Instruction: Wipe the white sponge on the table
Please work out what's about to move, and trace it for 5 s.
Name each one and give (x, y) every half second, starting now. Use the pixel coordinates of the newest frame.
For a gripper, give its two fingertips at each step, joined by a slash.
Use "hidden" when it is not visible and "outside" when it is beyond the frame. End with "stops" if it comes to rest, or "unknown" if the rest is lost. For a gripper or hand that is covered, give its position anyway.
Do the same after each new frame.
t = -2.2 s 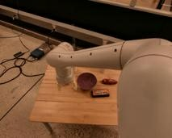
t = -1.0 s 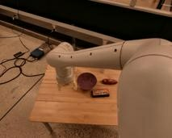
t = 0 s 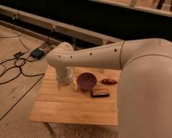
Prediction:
robot's right gripper: (59, 92)/(76, 90) (59, 92)/(76, 90) (61, 89)/(77, 86) (61, 85)/(75, 81) (59, 85)/(72, 80) (58, 85)/(70, 80) (57, 86)/(69, 80) (59, 85)/(67, 81) (63, 84)/(64, 83) stops

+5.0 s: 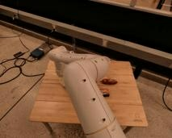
white sponge: (66, 82) (60, 83) (57, 87) (62, 91) (68, 92) hidden hidden hidden hidden hidden hidden
robot's right gripper: (63, 84)/(65, 84) (56, 84)/(57, 83) (53, 89)/(55, 89) (61, 94)/(63, 93) (70, 90)/(72, 89) (70, 85)/(72, 84) (63, 83)/(64, 82) (54, 86)/(56, 85) (53, 92)/(54, 91) (59, 97)/(61, 96) (64, 96)/(66, 95)

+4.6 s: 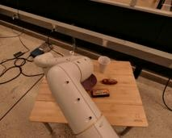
white sponge: hidden hidden hidden hidden hidden hidden hidden hidden (65, 95) (72, 97) hidden
robot's right gripper: (61, 97)/(62, 96) (64, 96)/(66, 95) (64, 96)/(66, 96) (66, 91)/(68, 90) (69, 89)/(71, 88) (67, 87)/(68, 86) (60, 87)/(62, 86) (58, 92)/(60, 91) (63, 97)/(65, 96) (71, 98)/(73, 98) (75, 90)/(76, 90)

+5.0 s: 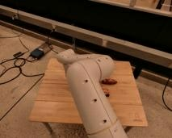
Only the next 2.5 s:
white sponge: hidden hidden (64, 95) (68, 100) (73, 103) (77, 100)
robot's right gripper: (75, 90)/(76, 90) (65, 90)/(66, 89) (60, 97)/(61, 96) (63, 105)/(65, 104) (72, 104)/(74, 103) (75, 97)/(77, 97)

